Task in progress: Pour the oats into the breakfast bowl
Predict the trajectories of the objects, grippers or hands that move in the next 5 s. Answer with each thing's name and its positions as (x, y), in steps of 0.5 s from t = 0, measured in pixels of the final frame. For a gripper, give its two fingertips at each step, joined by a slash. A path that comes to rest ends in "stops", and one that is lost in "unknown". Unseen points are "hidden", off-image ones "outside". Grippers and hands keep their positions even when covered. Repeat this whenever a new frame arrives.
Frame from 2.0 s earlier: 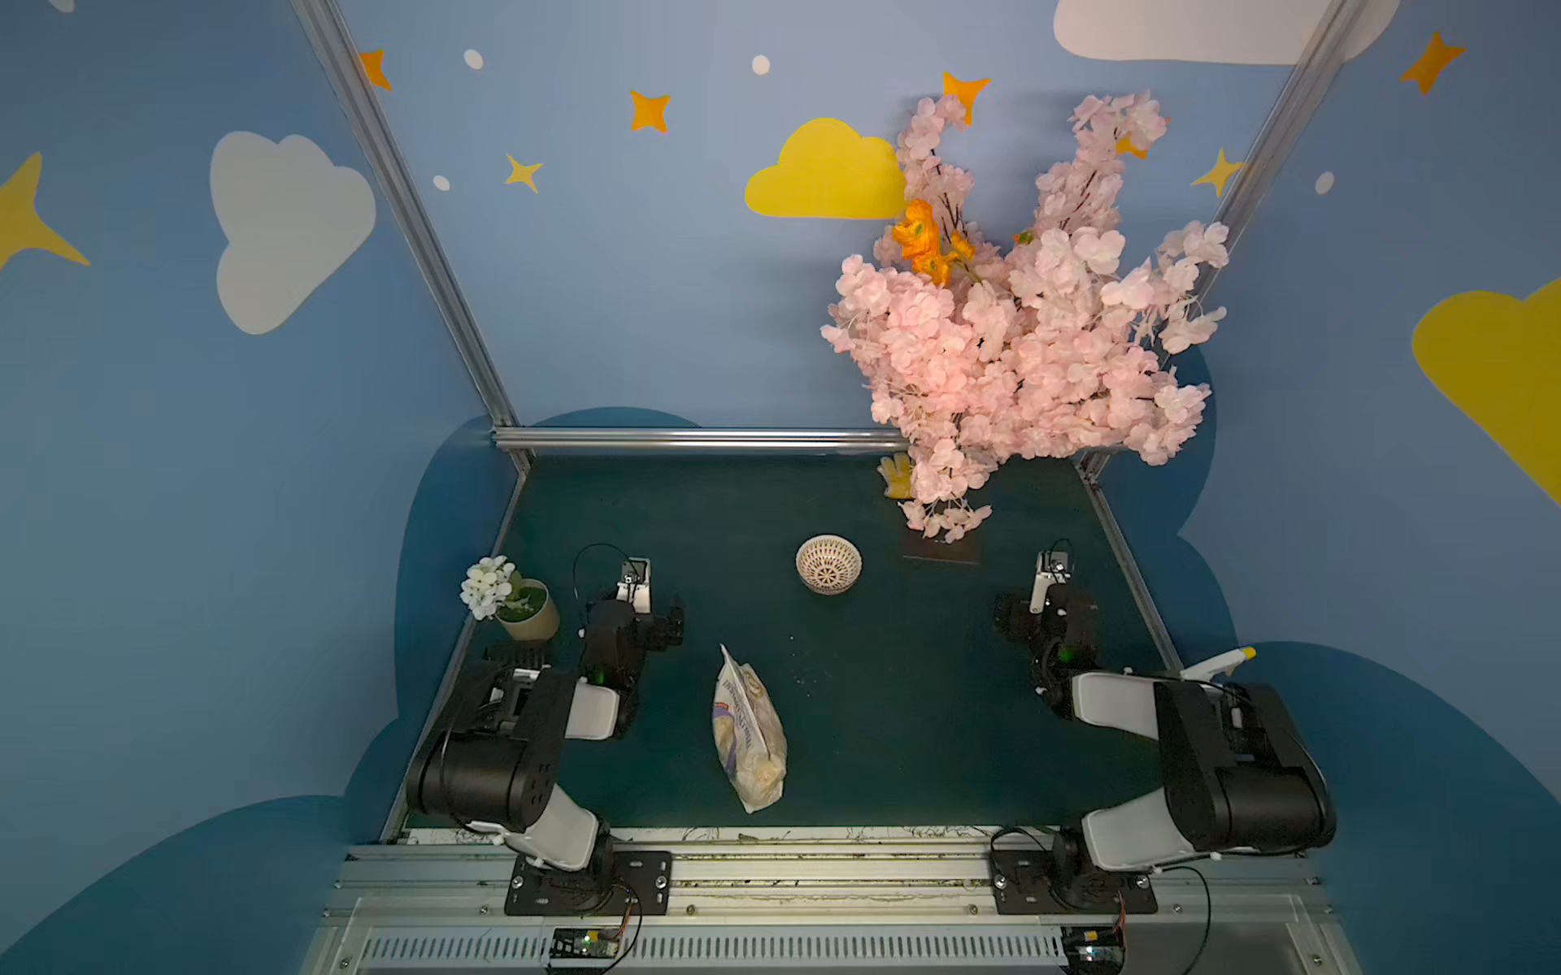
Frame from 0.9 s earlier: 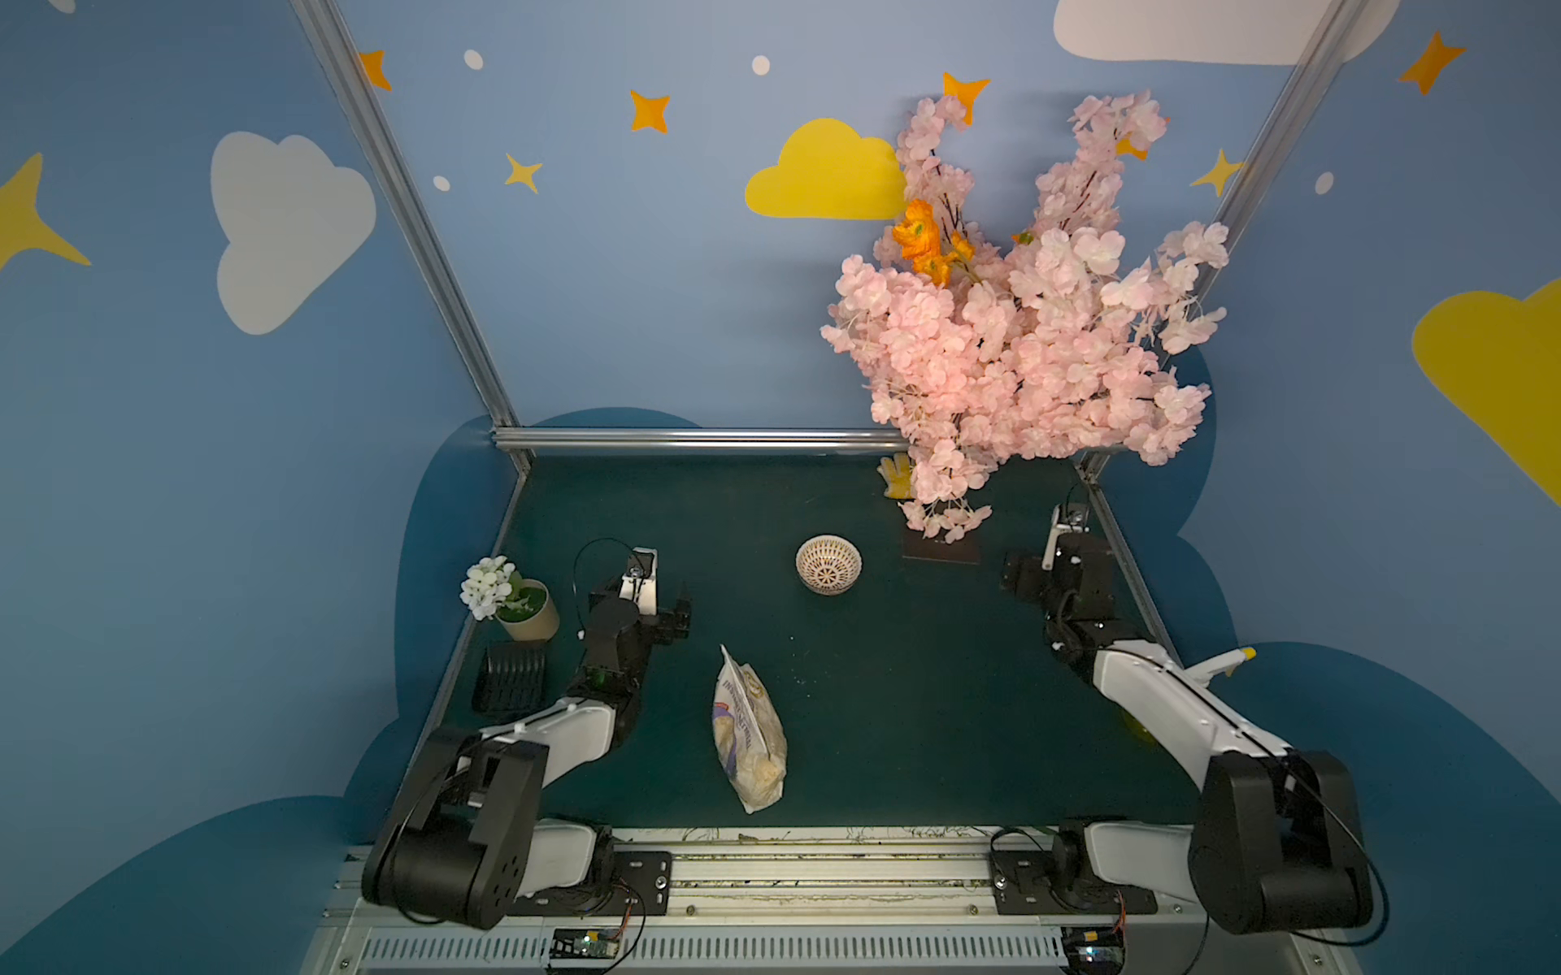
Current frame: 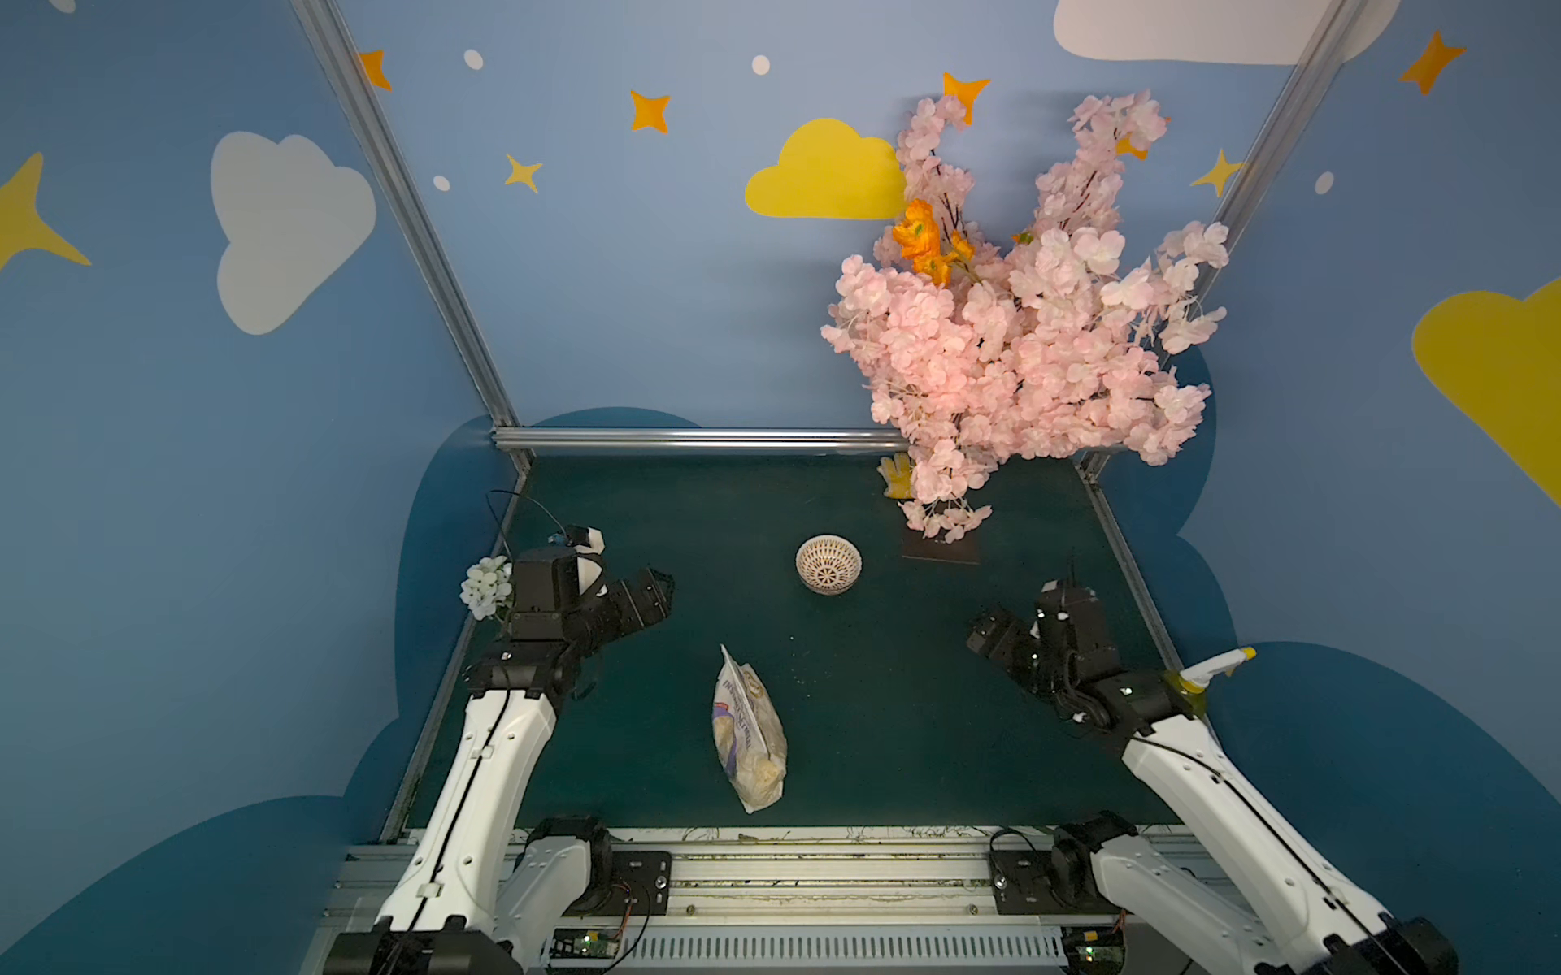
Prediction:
white patterned bowl: (827, 565) (827, 565) (827, 565) (826, 567) (839, 624) (865, 699) (859, 726) (844, 717) stops
right gripper: (968, 639)/(990, 614) (859, 595)/(873, 573) (837, 573)/(851, 558) (833, 579)/(843, 572) (846, 635)/(855, 626) (873, 706)/(880, 696) (868, 731)/(876, 721) (851, 724)/(859, 714) (844, 724)/(839, 692) (724, 708)/(729, 676) (686, 705)/(690, 690)

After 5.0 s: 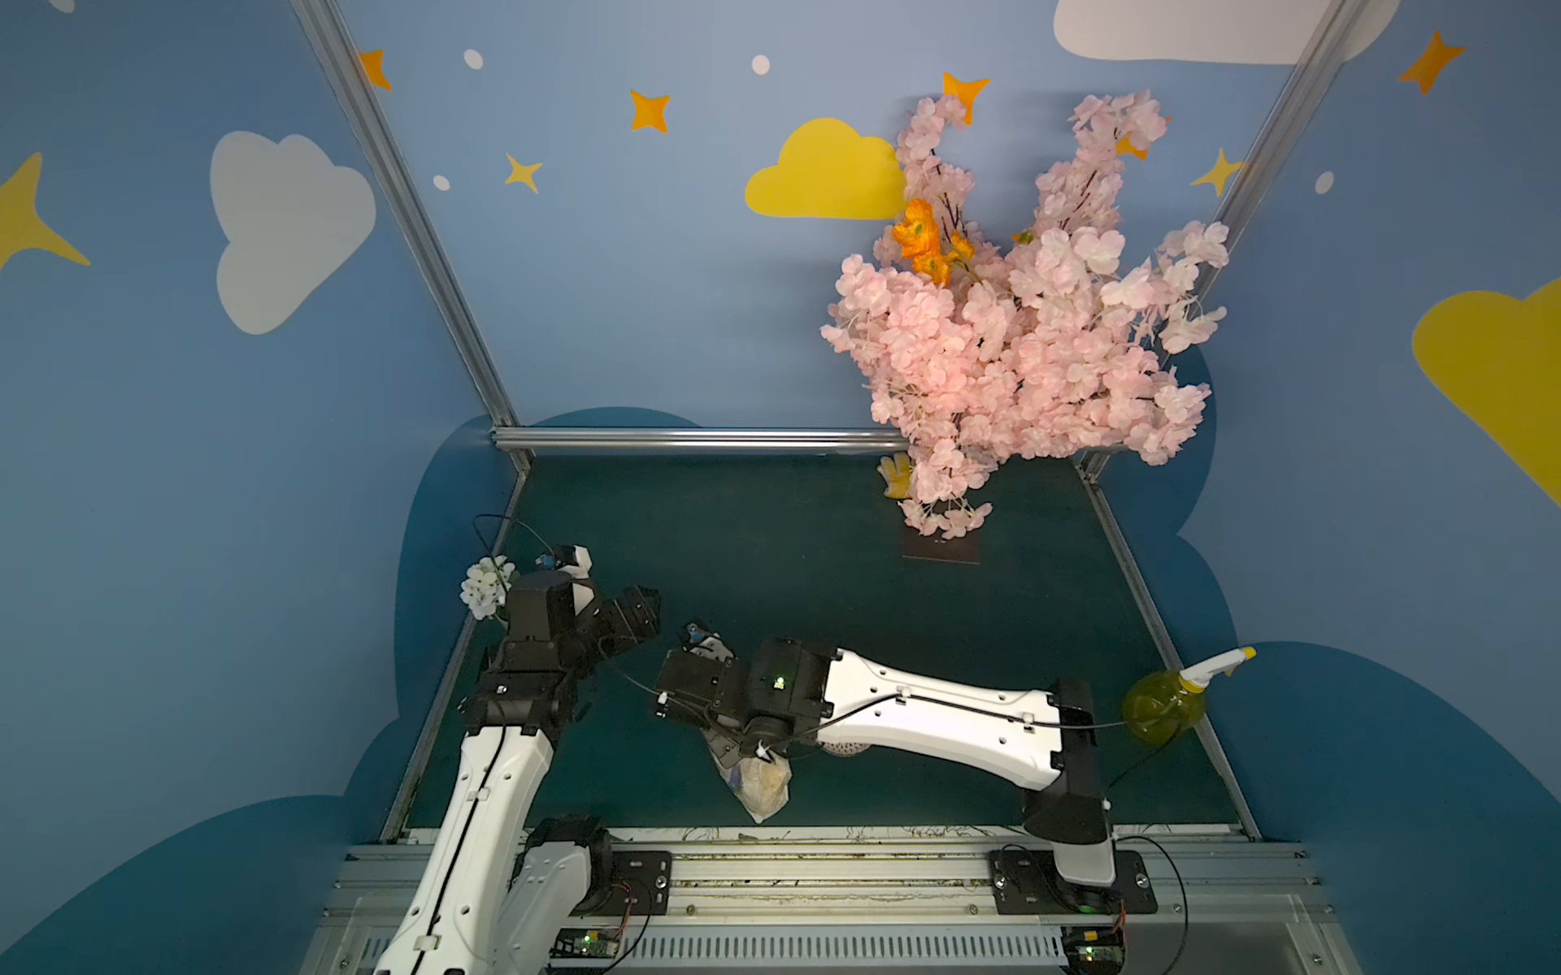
white and purple bag of oats: (741, 734) (790, 641) (1039, 617) (1001, 682) (957, 701) stops
left gripper: (659, 592)/(641, 587) (641, 592)/(624, 590) (676, 590)/(659, 587) (770, 641)/(763, 622) (843, 681)/(840, 652) (871, 694)/(871, 667) (891, 697)/(894, 666) (894, 697)/(897, 668) (893, 697)/(895, 668) (897, 697)/(898, 668) (907, 697)/(907, 668)
right gripper: (676, 709)/(680, 695) (832, 639)/(834, 626) (1022, 624)/(1024, 612) (1009, 669)/(1009, 657) (983, 681)/(983, 662) (1006, 691)/(1006, 665) (989, 688)/(991, 665) (982, 682)/(985, 663) (986, 680)/(989, 661) (987, 673)/(989, 653) (984, 667)/(986, 648)

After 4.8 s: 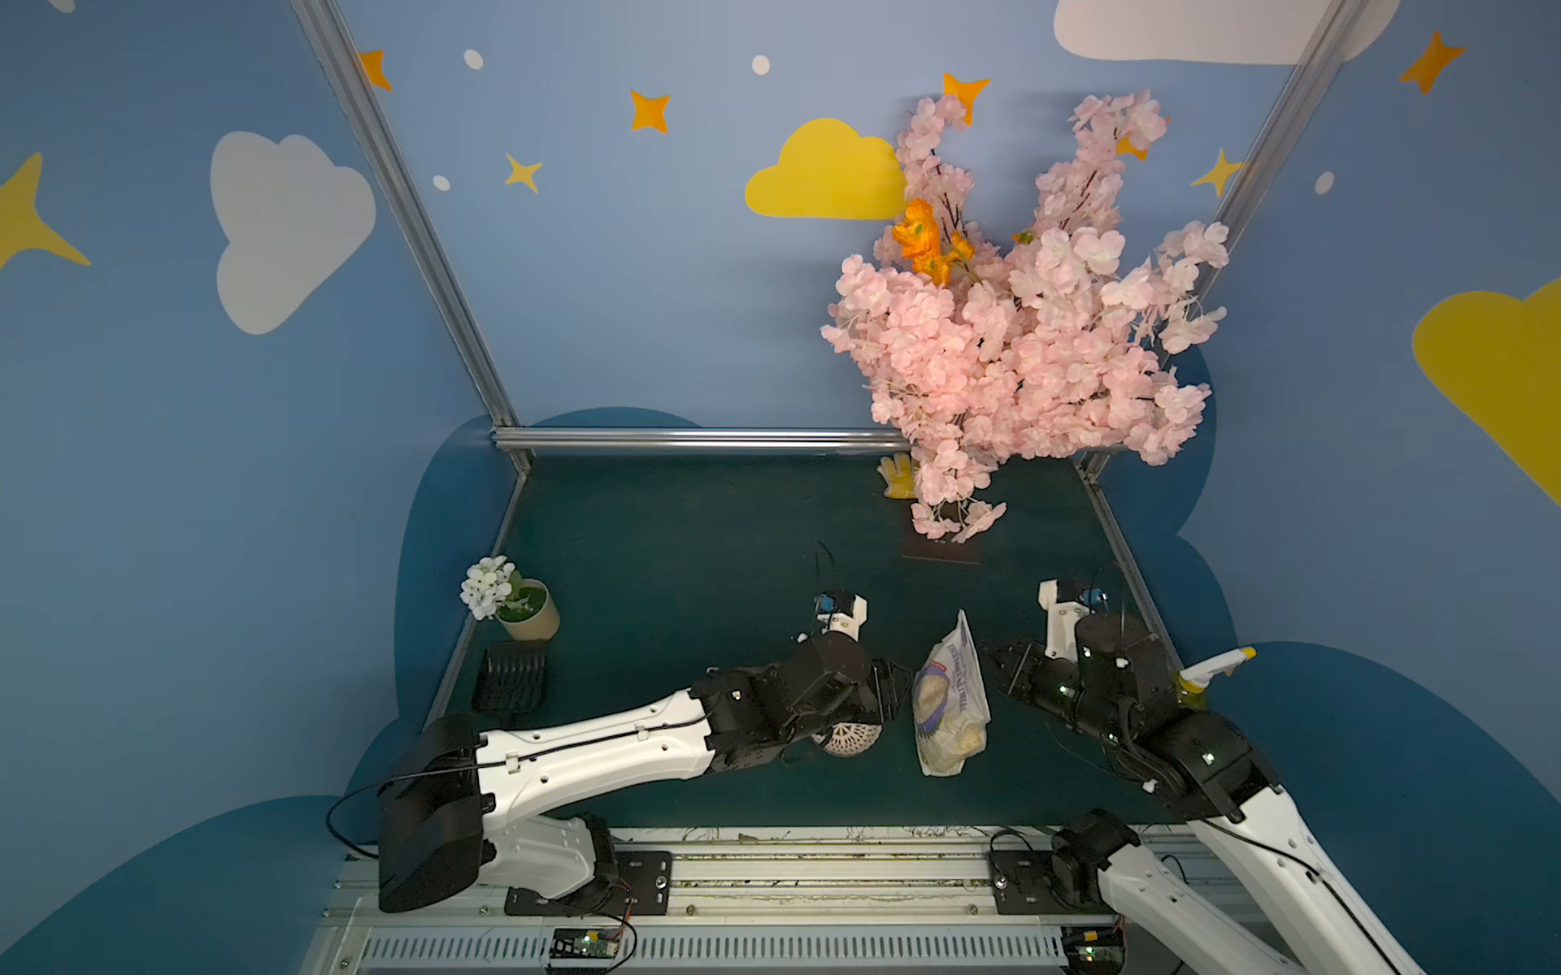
left gripper: (905, 697)/(905, 668) (911, 697)/(911, 669) (921, 696)/(922, 669) (943, 692)/(944, 666) (962, 687)/(962, 663) (972, 687)/(972, 664) (982, 687)/(982, 665) (985, 687)/(985, 665) (981, 685)/(981, 669) (963, 689)/(963, 678) (962, 690)/(962, 680)

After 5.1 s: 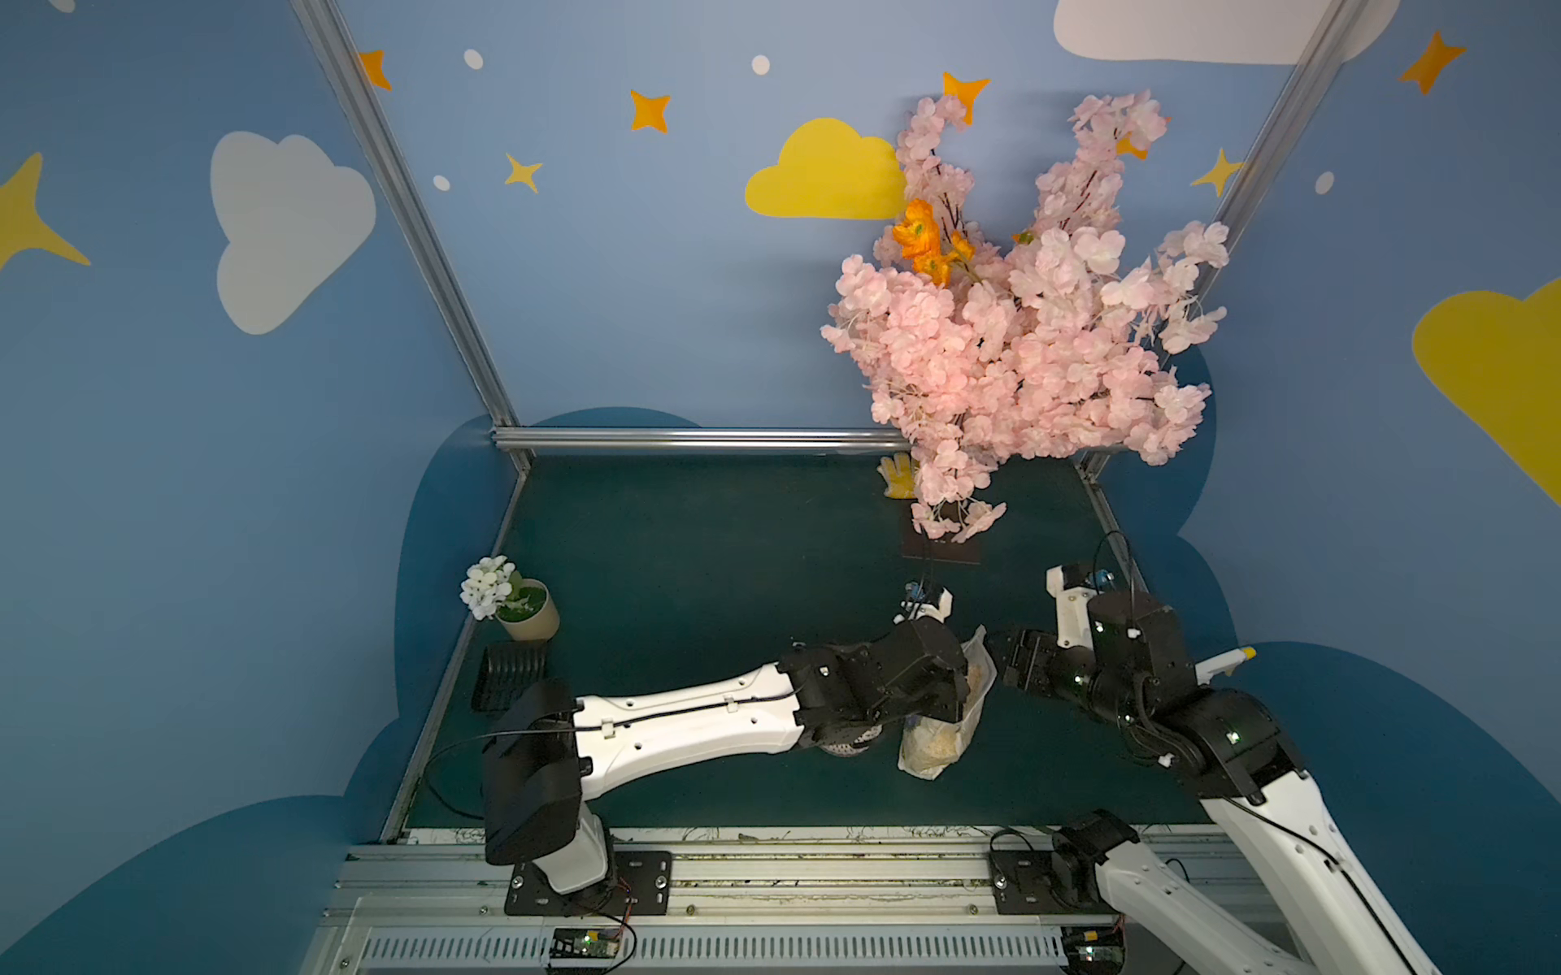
white and purple bag of oats: (944, 707) (943, 703) (963, 665) (976, 657) (950, 647) (929, 643) (928, 646) (925, 653) (926, 656) (925, 654) (914, 648)
left gripper: (963, 690)/(963, 680) (962, 686)/(962, 677) (949, 653)/(948, 640) (942, 646)/(940, 625) (943, 636)/(939, 612) (949, 628)/(944, 607) (950, 621)/(946, 607) (952, 615)/(949, 605) stops
right gripper: (990, 656)/(993, 634) (982, 669)/(982, 655) (993, 634)/(993, 622) (982, 623)/(982, 611) (966, 615)/(966, 603) (956, 609)/(956, 597) (952, 603)/(952, 589) (956, 649)/(956, 627) (938, 701)/(951, 680) (911, 711)/(944, 695) (895, 697)/(931, 682)

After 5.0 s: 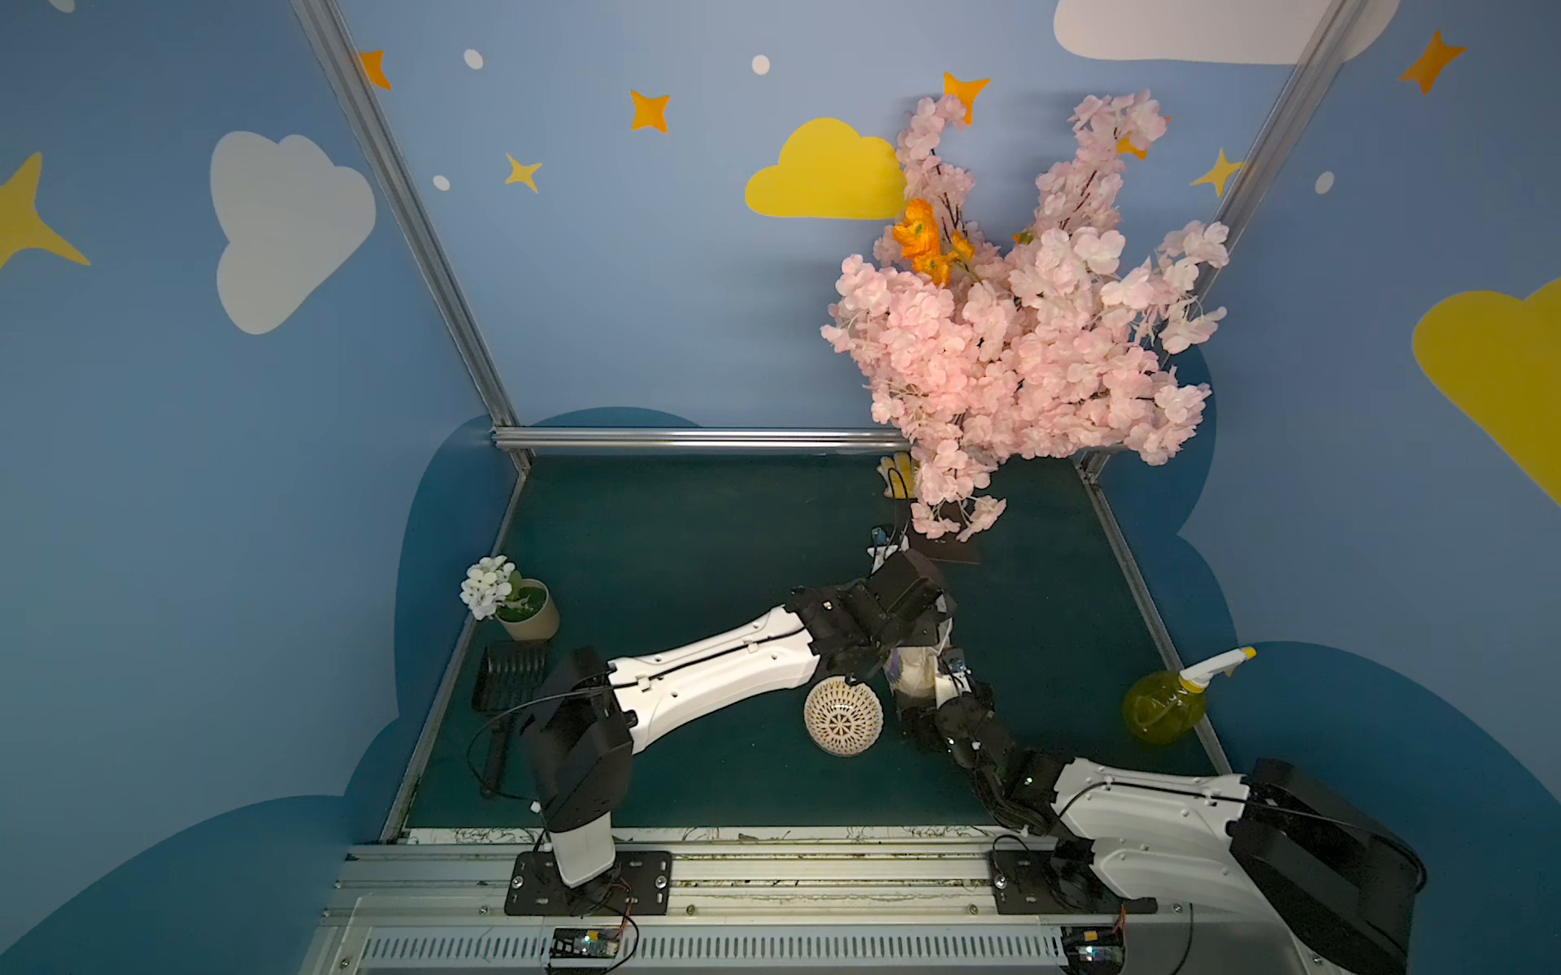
white and purple bag of oats: (915, 648) (912, 646) (910, 643) (910, 639) (909, 643) (903, 639) (925, 643) (927, 655) (935, 667) stops
left gripper: (944, 609)/(941, 600) (944, 609)/(941, 600) (939, 607)/(937, 597) (911, 600)/(908, 591) (878, 591)/(876, 582) (843, 603)/(840, 593) (850, 628)/(847, 618) (856, 638)/(853, 628) (866, 644)/(864, 635) (879, 650)/(876, 641) (882, 660)/(880, 651)
right gripper: (895, 697)/(932, 682) (890, 692)/(927, 678) (898, 670)/(929, 658) (906, 677)/(938, 658) (922, 679)/(948, 656) (936, 670)/(959, 647) (963, 661)/(982, 642) (957, 665)/(974, 650) (970, 671)/(986, 658) (978, 674)/(993, 662) (969, 665)/(981, 659)

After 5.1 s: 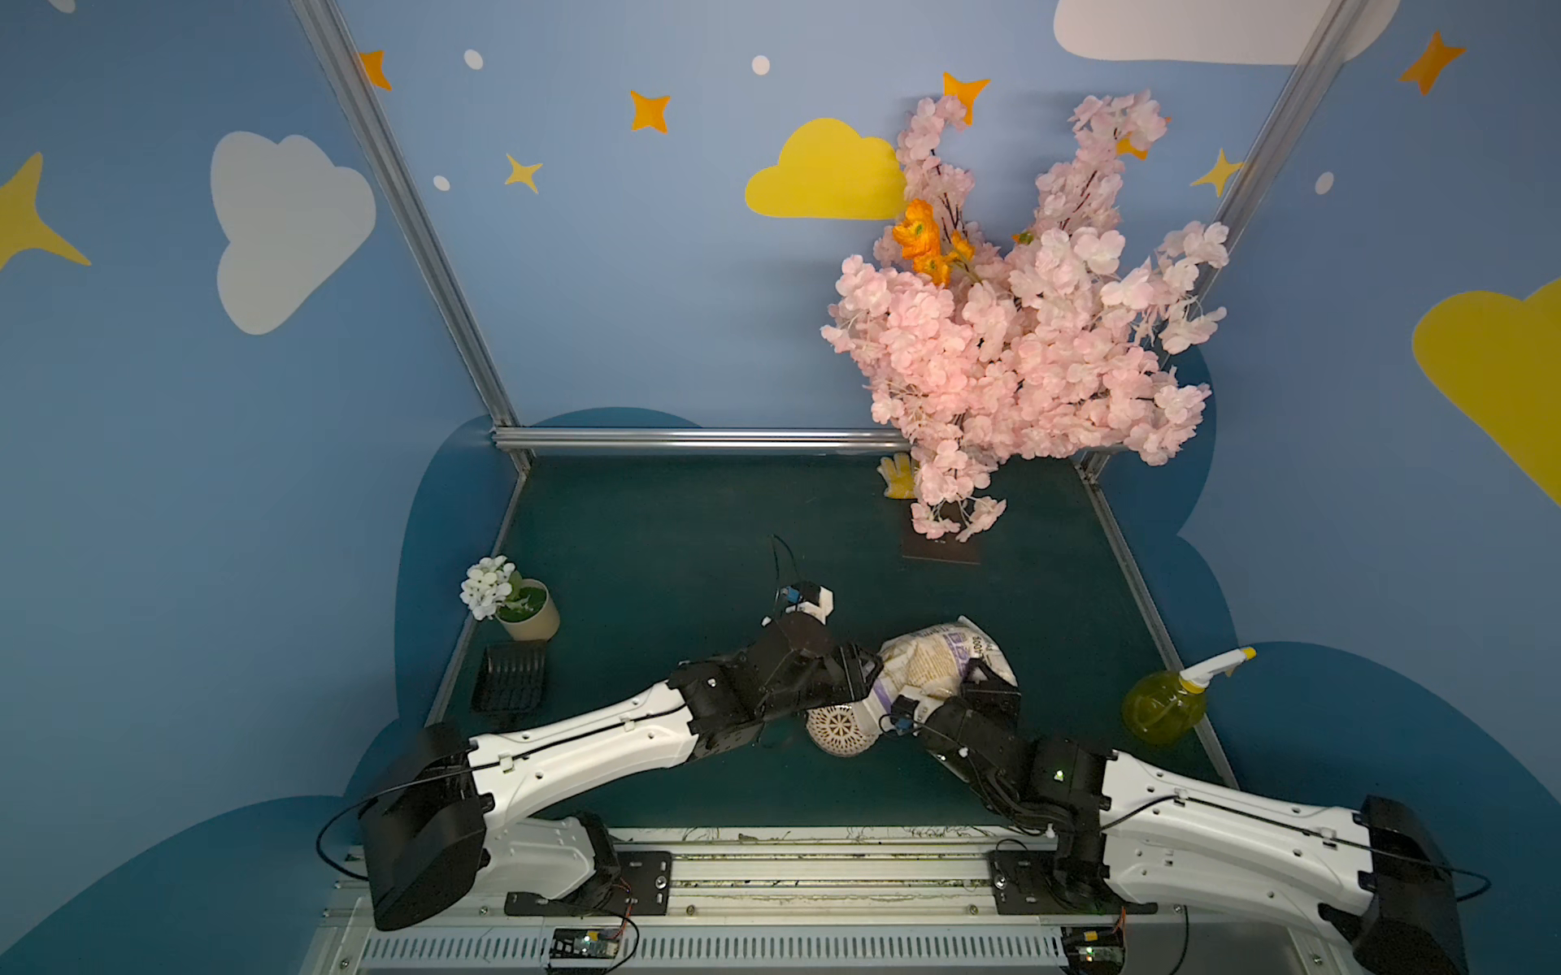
right gripper: (966, 663)/(978, 658) (961, 656)/(973, 651) (956, 652)/(968, 647) (951, 648)/(962, 644) (947, 644)/(957, 642) (946, 643)/(955, 641) stops

